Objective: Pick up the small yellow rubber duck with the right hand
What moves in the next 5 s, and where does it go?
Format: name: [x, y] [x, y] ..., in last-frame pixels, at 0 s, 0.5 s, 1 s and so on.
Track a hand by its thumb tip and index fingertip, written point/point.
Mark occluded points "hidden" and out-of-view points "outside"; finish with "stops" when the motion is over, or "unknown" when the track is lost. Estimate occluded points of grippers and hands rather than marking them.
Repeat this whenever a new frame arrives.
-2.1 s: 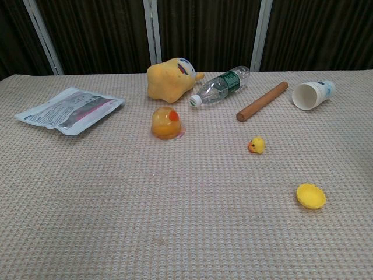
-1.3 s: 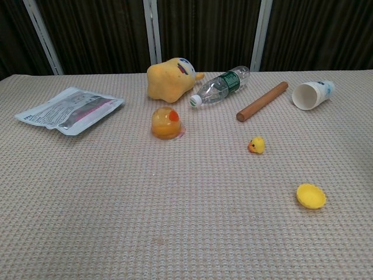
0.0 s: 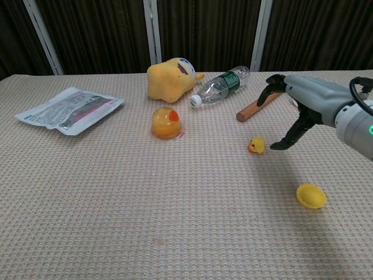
small yellow rubber duck: [256, 145] [256, 145] [256, 145] [256, 145] [256, 145] [256, 145] [257, 148] [269, 140] [297, 131] [316, 140] [299, 150]
grey robot hand with black fingers: [271, 147]/[258, 106] [265, 150]/[253, 114] [260, 153]/[251, 125] [257, 153]/[250, 130] [258, 153]/[253, 134] [258, 152]/[255, 135] [259, 155]/[256, 139] [271, 148]/[268, 131] [299, 140]/[296, 122] [318, 151]/[314, 128] [302, 163]/[298, 138]

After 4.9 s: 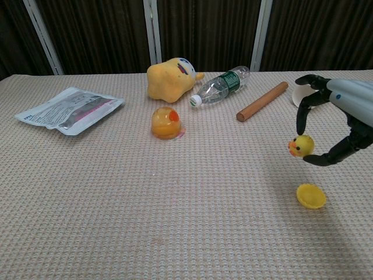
small yellow rubber duck: [301, 146] [292, 169] [279, 184] [276, 185] [286, 186] [288, 191] [288, 193] [289, 192] [296, 190] [304, 193] [307, 193]
grey robot hand with black fingers: [304, 158]/[300, 134] [295, 181]/[290, 156] [282, 197]/[277, 173] [278, 199]/[273, 173] [289, 199]/[284, 174] [291, 203]/[286, 179] [291, 205]/[286, 182] [292, 204]/[287, 181] [299, 202]/[294, 179] [307, 204]/[302, 182] [310, 204]/[304, 182]

